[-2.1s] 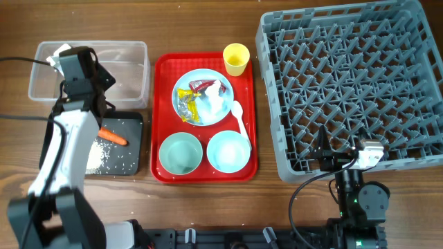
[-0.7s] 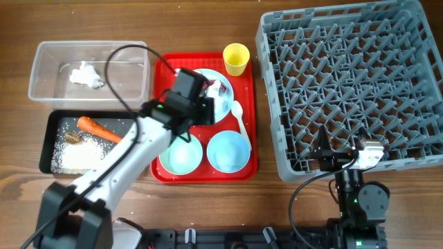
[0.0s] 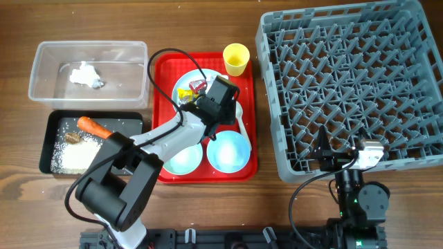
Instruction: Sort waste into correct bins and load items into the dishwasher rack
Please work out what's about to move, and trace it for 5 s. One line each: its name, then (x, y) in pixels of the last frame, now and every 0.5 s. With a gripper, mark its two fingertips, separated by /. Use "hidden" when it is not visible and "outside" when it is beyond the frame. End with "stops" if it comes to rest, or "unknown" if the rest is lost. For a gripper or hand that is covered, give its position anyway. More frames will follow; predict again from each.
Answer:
red wrapper: (206, 87) (206, 87) hidden hidden (206, 87) (206, 87) (206, 87) (206, 87) (206, 90) (209, 92) (216, 95)
yellow foil wrapper: (188, 105) (188, 105) hidden hidden (188, 107) (188, 107) (188, 107) (190, 108) (197, 113) (205, 112) (217, 109)
robot's left gripper: (213, 106)/(231, 108) (211, 98)/(228, 99) (217, 104)/(218, 104) (204, 87)/(207, 87) (109, 66)/(110, 66) (94, 76)/(115, 62) (149, 77)/(174, 71) (170, 99)/(183, 97) (173, 104)/(189, 101) (183, 108)/(199, 106) (192, 107)/(209, 106)

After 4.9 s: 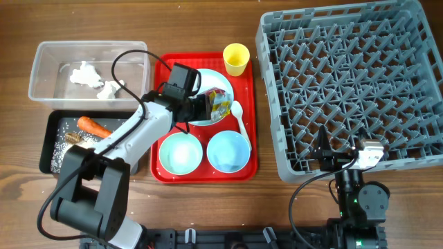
red wrapper: (216, 95) (216, 95) (216, 95) (214, 85) (208, 77) hidden hidden (125, 86) (125, 82) hidden (125, 82)
yellow foil wrapper: (218, 108) (215, 111) (215, 110) (217, 105) (210, 103) (209, 108) stops
robot's left gripper: (194, 110)/(210, 109) (191, 98)/(208, 100) (191, 100)/(209, 103) (196, 99)/(197, 99) (187, 88)/(187, 88) (188, 107)/(188, 107) (195, 90)/(195, 90) (123, 55)/(123, 55) (105, 74)/(105, 74) (152, 75)/(155, 74) (196, 99)/(205, 99)

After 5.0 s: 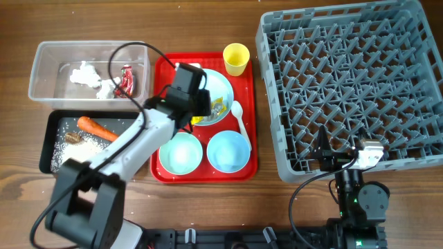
yellow foil wrapper: (208, 111) (209, 113) (210, 113) (209, 113) (208, 113) (208, 113) (209, 113) (208, 113) (207, 113) (212, 111) (217, 108)
robot's left gripper: (196, 99)/(205, 99) (198, 104)/(217, 104) (193, 103)/(219, 106) (195, 101)/(205, 103) (193, 119)/(193, 119) (197, 112)/(197, 112) (198, 98)/(201, 98) (175, 83)/(184, 82) (187, 103)/(191, 102) (202, 116)/(208, 115) (194, 110)/(212, 110)

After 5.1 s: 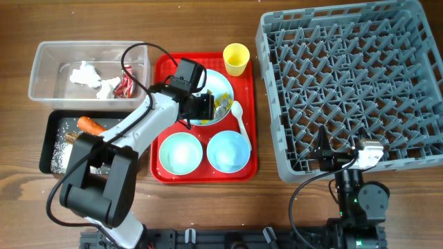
yellow foil wrapper: (217, 108) (218, 106) (219, 103) (222, 98) (220, 100) (217, 102) (217, 102) (217, 102) (218, 100) (218, 100) hidden
robot's left gripper: (194, 110)/(212, 110) (193, 110)/(213, 111) (194, 113)/(213, 113) (207, 116)/(207, 116) (196, 90)/(196, 90) (190, 93)/(199, 93) (202, 95)/(224, 98) (204, 104)/(222, 106) (213, 106)/(214, 106) (210, 96)/(210, 96) (143, 59)/(143, 59)

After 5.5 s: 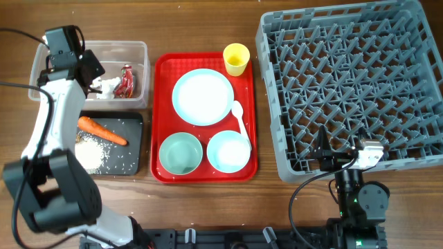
robot's left gripper: (83, 69)/(83, 69) (70, 81)/(99, 65) (78, 65)/(111, 50) (149, 95)/(175, 86) (183, 112)/(205, 110) (173, 112)/(203, 108) (169, 109)/(200, 106) (205, 51)/(219, 49) (216, 53)/(229, 48) (220, 63)/(233, 59) (217, 59)/(230, 54)
robot's right gripper: (322, 127)/(358, 128) (322, 127)/(358, 128) (322, 127)/(358, 128) (322, 127)/(358, 128) (322, 127)/(358, 128) (322, 127)/(358, 129) (329, 122)/(367, 122) (322, 88)/(360, 90) (311, 94)/(346, 98) (309, 96)/(343, 101) (309, 98)/(342, 103)

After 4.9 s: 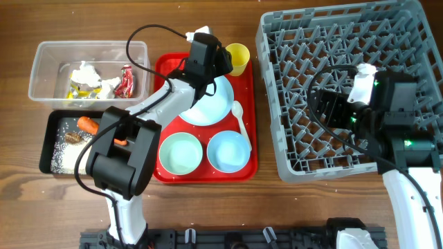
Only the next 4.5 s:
yellow cup: (236, 59) (235, 59) (225, 58) (211, 53) (223, 60) (235, 67) (245, 74) (250, 76) stops
robot's left gripper: (218, 59)/(230, 55) (218, 59)/(229, 55) (223, 60)/(224, 60) (193, 49)/(193, 49) (173, 40)/(173, 40) (216, 62)/(216, 62) (242, 75)/(242, 75) stops
robot's right gripper: (309, 98)/(342, 103) (309, 98)/(342, 103) (309, 98)/(342, 103) (305, 101)/(336, 104) (276, 100)/(288, 86) (271, 98)/(271, 80) (270, 97)/(270, 76) (262, 97)/(261, 73) (256, 97)/(255, 72) (250, 91)/(249, 69)

